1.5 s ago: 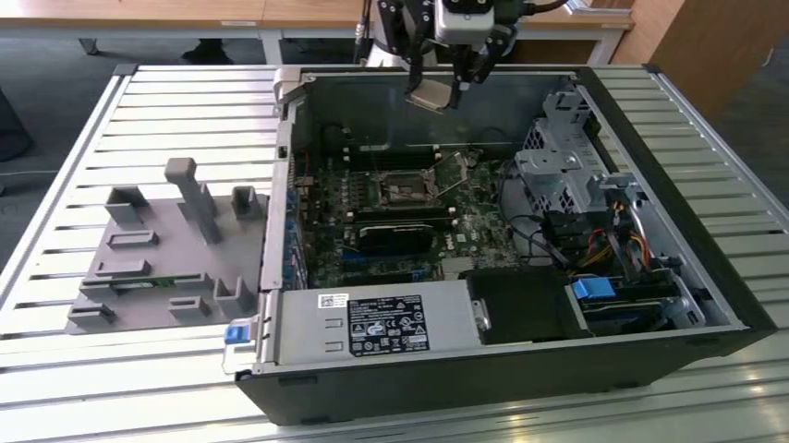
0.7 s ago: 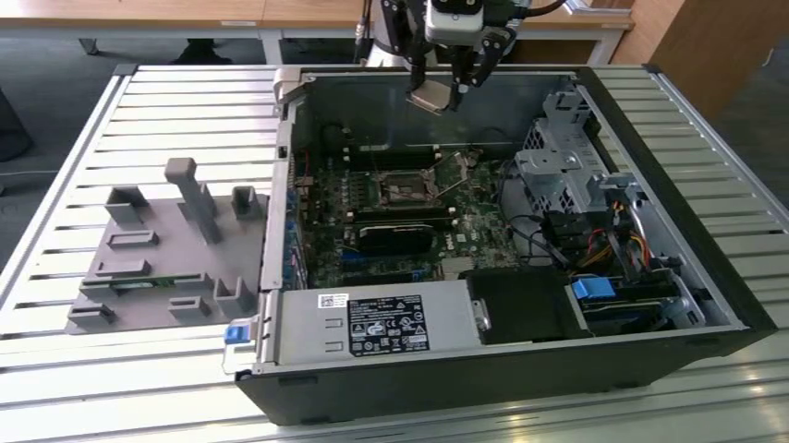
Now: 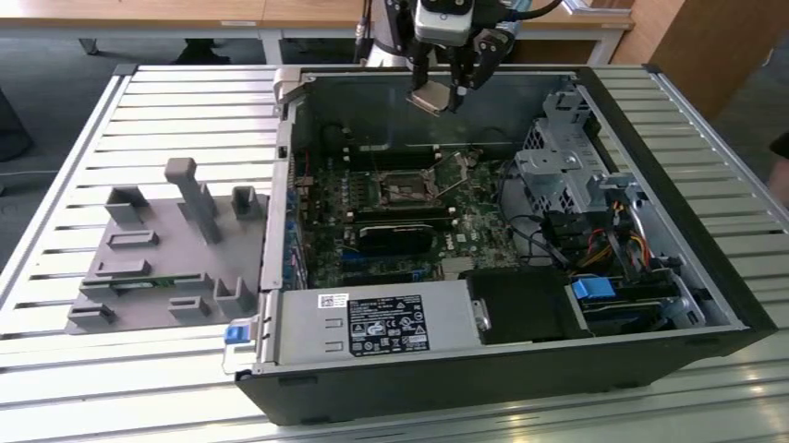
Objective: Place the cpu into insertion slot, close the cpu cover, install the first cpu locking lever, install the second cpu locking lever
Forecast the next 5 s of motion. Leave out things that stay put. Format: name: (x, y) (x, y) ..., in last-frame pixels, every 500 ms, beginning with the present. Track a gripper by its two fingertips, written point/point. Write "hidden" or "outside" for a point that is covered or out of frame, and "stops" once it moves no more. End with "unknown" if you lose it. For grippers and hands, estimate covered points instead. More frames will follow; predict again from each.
gripper: (450, 119)/(420, 103) (450, 120)/(421, 103) (450, 122)/(423, 103) (450, 123)/(424, 104) (449, 125)/(426, 104) (449, 126)/(427, 105) (448, 128)/(429, 106) (447, 130)/(431, 107) (446, 132)/(433, 108) stops

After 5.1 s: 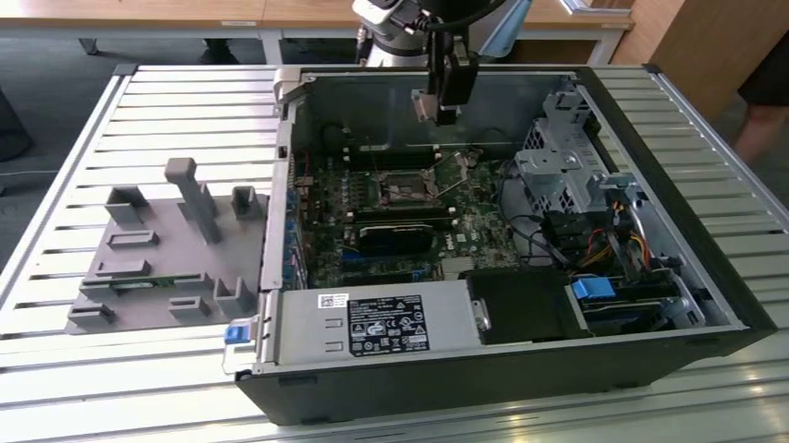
silver square CPU: (432, 107) (432, 111) (431, 116) (430, 121) (430, 123) (429, 126) (428, 129) (427, 133) (427, 136) (426, 140) (425, 144)
gripper: (442, 135)/(435, 111) (442, 138)/(434, 114) (441, 141)/(433, 117) (440, 146)/(433, 122) (439, 150)/(432, 126) (438, 153)/(431, 129) (438, 155)/(431, 131) (438, 158)/(431, 134) (437, 160)/(430, 136) (437, 164)/(430, 140) (435, 169)/(429, 145)

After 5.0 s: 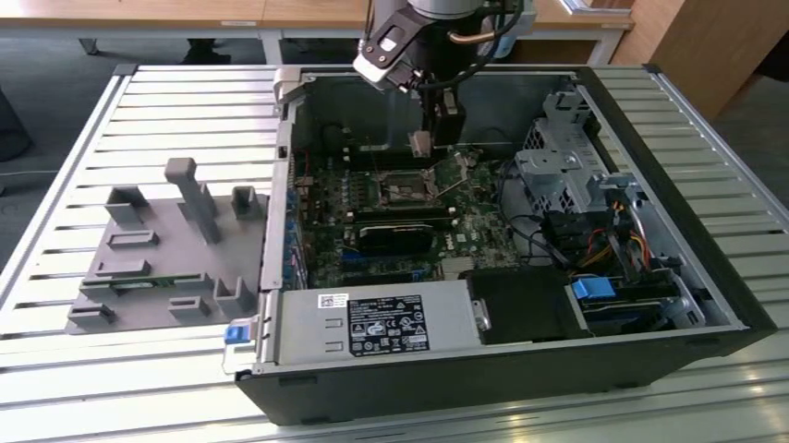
silver square CPU: (425, 144) (425, 148) (423, 151) (422, 154) (418, 156) (415, 159) (412, 162) (410, 166) (408, 170) (406, 173) (405, 177)
gripper: (435, 169)/(429, 145) (435, 172)/(427, 149) (434, 175)/(426, 152) (432, 177)/(425, 154) (428, 181)/(421, 158) (424, 184)/(418, 161) (421, 187)/(415, 164) (419, 190)/(413, 167) (417, 193)/(413, 171) (414, 196)/(409, 174) (412, 198)/(407, 176)

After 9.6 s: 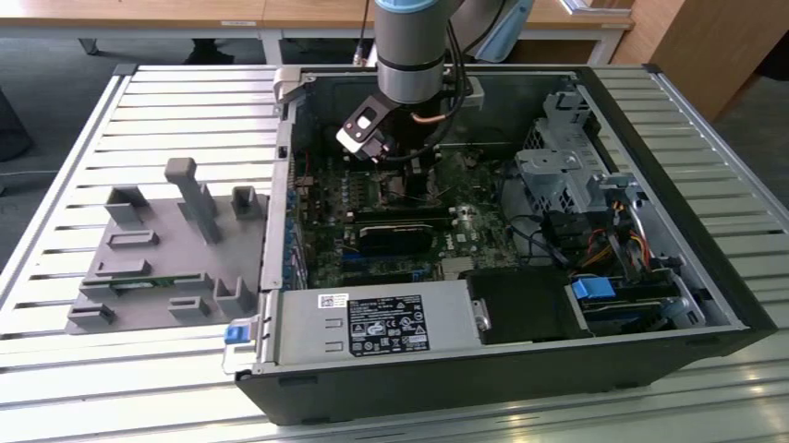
gripper: (410, 210)/(405, 185) (410, 208)/(405, 183) (410, 202)/(406, 184) (409, 197)/(407, 187) (408, 192)/(408, 190) (408, 190)/(408, 190) (409, 190)/(408, 189) (409, 189)/(409, 188) (409, 186)/(409, 186) (409, 183)/(409, 182) (410, 178)/(410, 177)

